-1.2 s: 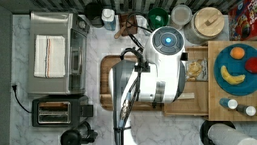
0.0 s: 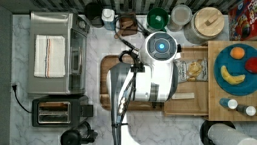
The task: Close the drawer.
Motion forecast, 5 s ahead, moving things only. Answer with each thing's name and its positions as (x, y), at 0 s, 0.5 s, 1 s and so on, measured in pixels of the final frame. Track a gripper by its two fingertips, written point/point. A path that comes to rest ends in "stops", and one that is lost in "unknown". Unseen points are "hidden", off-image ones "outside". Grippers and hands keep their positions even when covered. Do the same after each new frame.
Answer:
wooden drawer with black handle: (187, 81) (187, 81) (187, 81) (187, 81) (187, 81) (187, 81) (191, 81) (200, 81) (209, 81) (218, 81) (226, 81)
bag of potato chips: (191, 71) (191, 71) (191, 71) (191, 71) (191, 71) (191, 71) (194, 71) (203, 71) (209, 71) hidden hidden
slim beige packet: (183, 96) (183, 96) (183, 96) (183, 96) (183, 96) (183, 96) (187, 96) (196, 96) (202, 96) hidden hidden
gripper: (153, 66)/(138, 58) (146, 67)/(131, 65) (137, 65)/(133, 66) (140, 72)/(137, 72) (142, 83)/(139, 83) (145, 82)/(142, 82) (154, 81)/(151, 81) (165, 81)/(162, 82) (177, 77)/(174, 78) (193, 78)/(189, 78) (195, 78)/(192, 79)

